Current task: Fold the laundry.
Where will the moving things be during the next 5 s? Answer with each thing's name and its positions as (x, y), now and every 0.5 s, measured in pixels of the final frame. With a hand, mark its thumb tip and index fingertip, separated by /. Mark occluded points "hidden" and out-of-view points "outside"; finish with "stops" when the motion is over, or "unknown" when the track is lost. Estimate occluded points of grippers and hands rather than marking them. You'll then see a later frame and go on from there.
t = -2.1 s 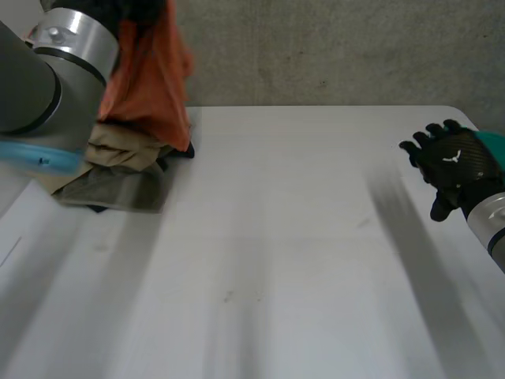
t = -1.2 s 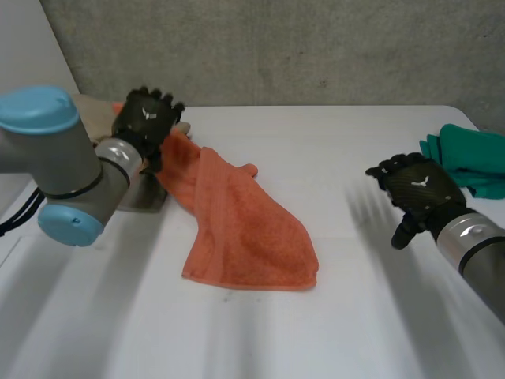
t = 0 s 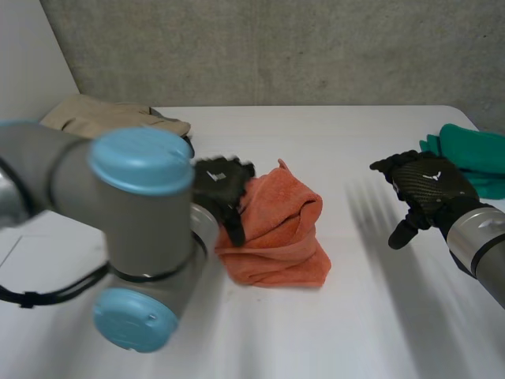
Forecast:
orange towel: (270, 231) (267, 239) (270, 225) (273, 211) (276, 197) (274, 209) (291, 194) (302, 191) (298, 208) (270, 194) (249, 187)
yellow and black reacher tool: hidden hidden hidden hidden (491, 82) (474, 84) (468, 86) (466, 86) (464, 82) (411, 88) (415, 74)
left robot hand: (239, 242)/(252, 172) (228, 236)/(245, 194) (214, 234)/(230, 185) (199, 232)/(215, 175) (185, 231)/(200, 166) (178, 272)/(187, 238) (150, 177)/(157, 156) (144, 146)/(153, 119) (162, 193)/(173, 158) (159, 186)/(171, 153) (161, 188)/(175, 151)
right robot hand: (394, 245)/(372, 167) (301, 263)/(297, 215) (329, 221)/(319, 180) (356, 178)/(341, 145) (383, 136)/(364, 111) (390, 176)/(372, 153) (444, 168)/(428, 149) (467, 176)/(446, 147) (449, 216)/(421, 166) (390, 213)/(374, 157) (340, 205)/(325, 145)

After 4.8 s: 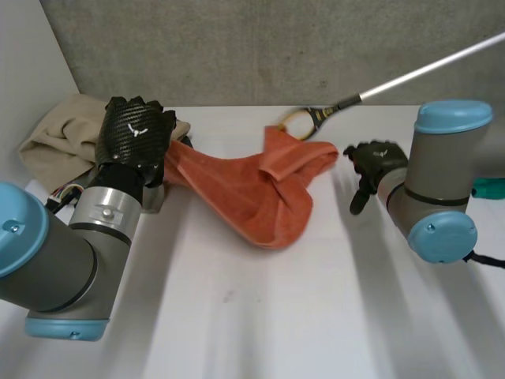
orange towel: (252, 186) (245, 189) (246, 193) (267, 206) (292, 221) (331, 47) (303, 153) (296, 176) (300, 162) (296, 211) (260, 189)
yellow and black reacher tool: (379, 91) (469, 48) (486, 44) (481, 53) (477, 63) (469, 64) (444, 94) (434, 72) (430, 36) hidden hidden
left robot hand: (158, 182)/(170, 150) (166, 198)/(183, 153) (171, 216)/(190, 160) (155, 200)/(172, 157) (134, 175)/(148, 150) outside (153, 227)/(170, 199) (160, 206)/(175, 180) (170, 179)/(181, 157) (158, 221)/(174, 197) (46, 83)/(54, 28)
right robot hand: (354, 211)/(346, 152) (319, 195)/(293, 133) (290, 181)/(272, 146) (363, 193)/(346, 171) (462, 211)/(442, 197) outside (446, 233)/(426, 208) (440, 209)/(422, 184) (432, 180)/(416, 154) (427, 220)/(406, 196) (485, 47)/(462, 20)

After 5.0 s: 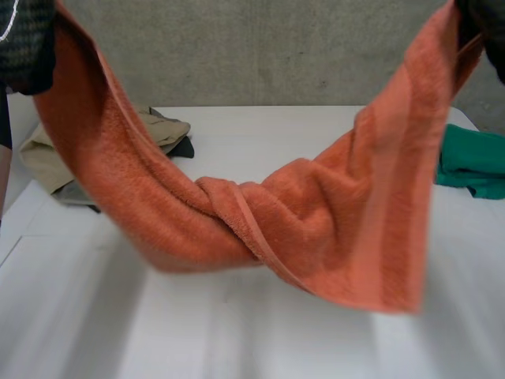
orange towel: (260, 189) (280, 253) (277, 98) (235, 165) (241, 256) (249, 268) (257, 265) (258, 262) (266, 211) (303, 192) (315, 196)
left robot hand: (46, 83)/(54, 28) (167, 166)/(183, 146) (150, 92)/(159, 62) (140, 82)/(146, 53) (152, 162)/(161, 137) (140, 186)/(154, 148) (142, 190)/(158, 146) (147, 187)/(164, 143) (118, 144)/(130, 99) (114, 140)/(125, 107) (134, 172)/(146, 146)
right robot hand: (485, 47)/(462, 20) (454, 180)/(432, 160) (443, 112)/(425, 91) (453, 137)/(435, 118) (447, 203)/(420, 151) (445, 257)/(407, 197) (393, 251)/(360, 196) (386, 234)/(354, 182) (463, 171)/(436, 132) (499, 143)/(477, 117) (481, 177)/(459, 151)

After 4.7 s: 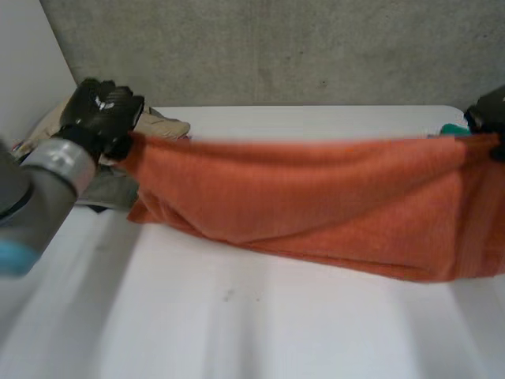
orange towel: (324, 201) (309, 193) (299, 185) (304, 177) (308, 169) (313, 167) (319, 191) (326, 215) (326, 221) (345, 224) (350, 224)
left robot hand: (125, 154)/(136, 130) (141, 184)/(153, 157) (153, 206)/(166, 175) (150, 194)/(162, 164) (146, 182)/(158, 153) (147, 172)/(159, 144) (163, 170)/(174, 143) (179, 168)/(190, 142) (177, 188)/(196, 140) (170, 205)/(196, 137) (162, 209)/(191, 141)
right robot hand: (497, 155)/(473, 130) (470, 192)/(449, 165) (451, 217)/(432, 190) (462, 198)/(446, 173) (474, 179)/(459, 156) (481, 165)/(469, 142) (472, 166)/(460, 142) (464, 168)/(452, 142) (481, 215)/(465, 175) (496, 251)/(477, 201) outside

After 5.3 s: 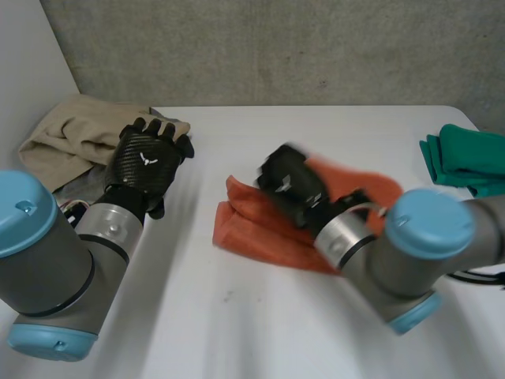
orange towel: (312, 217) (312, 229) (314, 229) (302, 228) (279, 228) (278, 229) (276, 230) (274, 230) (269, 221) (377, 95) (472, 120)
left robot hand: (158, 215)/(189, 152) (210, 192)/(238, 113) (256, 242)/(278, 184) (209, 224)/(224, 173) (204, 206)/(228, 138) (263, 193)/(293, 116) (269, 191)/(310, 111) (273, 191)/(324, 108) (274, 197)/(324, 115) (274, 154)/(326, 62) (278, 158)/(329, 64)
right robot hand: (288, 201)/(268, 178) (347, 213)/(325, 139) (392, 267)/(373, 229) (348, 260)/(328, 217) (283, 245)/(265, 180) (326, 228)/(309, 154) (314, 260)/(289, 190) (301, 282)/(271, 217) (288, 258)/(267, 214) (395, 91)/(382, 59) (499, 107)/(489, 75)

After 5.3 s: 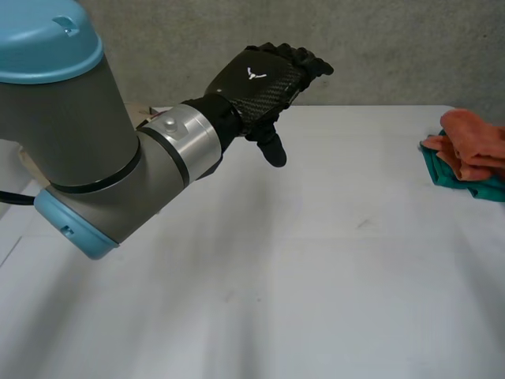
khaki shorts: (99, 139) (99, 139) (101, 140) (126, 89) (233, 188) (271, 238) (260, 241) (293, 120) (300, 134) (290, 194) (290, 197)
left robot hand: (279, 163)/(331, 71) (267, 88)/(296, 0) (133, 138)/(147, 88) (110, 68)/(121, 38) (220, 143)/(236, 106) (236, 226)/(262, 157) (271, 287)/(304, 227) outside outside (186, 239)/(219, 169) (185, 254)/(191, 186)
right robot hand: outside outside (386, 238)/(349, 172) (388, 247)/(351, 180) (417, 231)/(392, 158) (416, 240)/(387, 165) (364, 219)/(339, 158) outside outside (375, 237)/(355, 203) (379, 238)/(359, 201)

